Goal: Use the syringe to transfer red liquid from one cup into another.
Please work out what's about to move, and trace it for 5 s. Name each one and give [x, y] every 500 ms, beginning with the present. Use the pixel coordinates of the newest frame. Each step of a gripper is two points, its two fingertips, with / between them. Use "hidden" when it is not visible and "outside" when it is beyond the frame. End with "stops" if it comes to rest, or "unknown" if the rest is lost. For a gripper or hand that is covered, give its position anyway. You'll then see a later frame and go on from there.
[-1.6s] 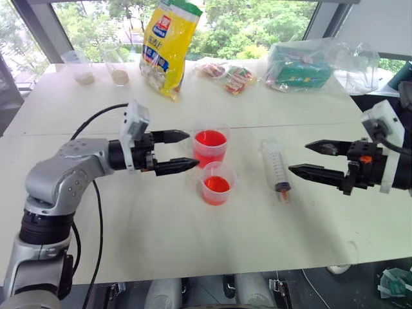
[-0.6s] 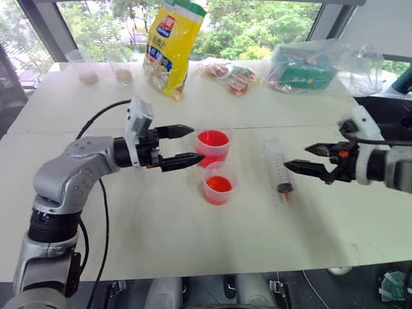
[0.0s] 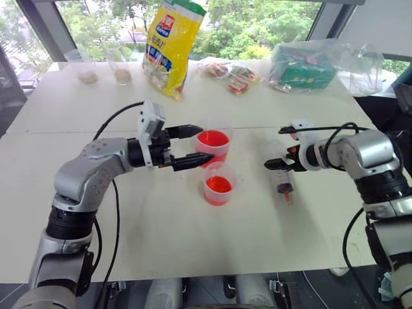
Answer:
clear plastic syringe: [277, 169] [284, 169] [281, 148] [243, 73] [218, 102] [216, 111] [214, 120] [213, 124] [213, 123] stops
left gripper: [203, 129]/[215, 156] [200, 125]/[212, 151] [196, 117]/[208, 143] [188, 97]/[200, 123] [185, 93]/[199, 118] [199, 93]/[209, 117] [212, 93]/[220, 116] [217, 93]/[225, 104] [216, 90]/[223, 98] [215, 87]/[221, 93] [215, 83]/[220, 89]
right gripper: [277, 164]/[264, 165] [274, 161]/[264, 161] [269, 135]/[258, 136] [250, 49]/[226, 55] [224, 83]/[205, 87] [220, 94]/[203, 101] [217, 106]/[200, 114] stops

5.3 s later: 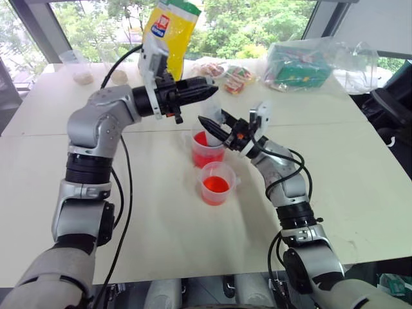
clear plastic syringe: [213, 119] [217, 102] [230, 79] [223, 113] [216, 141] [217, 142] [216, 142] [215, 142] [215, 141] [225, 115] [275, 133]
left gripper: [214, 80]/[219, 88] [196, 78]/[211, 102] [178, 74]/[194, 97] [189, 78]/[203, 102] [199, 80]/[212, 106] [215, 87]/[222, 100] [214, 92]/[220, 100] [213, 94]/[220, 100] [205, 82]/[216, 104] [184, 87]/[195, 111] [187, 100]/[197, 125]
right gripper: [216, 107]/[198, 117] [220, 90]/[200, 99] [236, 64]/[213, 71] [227, 100]/[206, 109] [219, 128]/[200, 140] [219, 129]/[200, 140] [218, 126]/[199, 138] [217, 123]/[197, 135] [218, 120]/[198, 131] [229, 93]/[208, 102] [269, 119]/[258, 122]

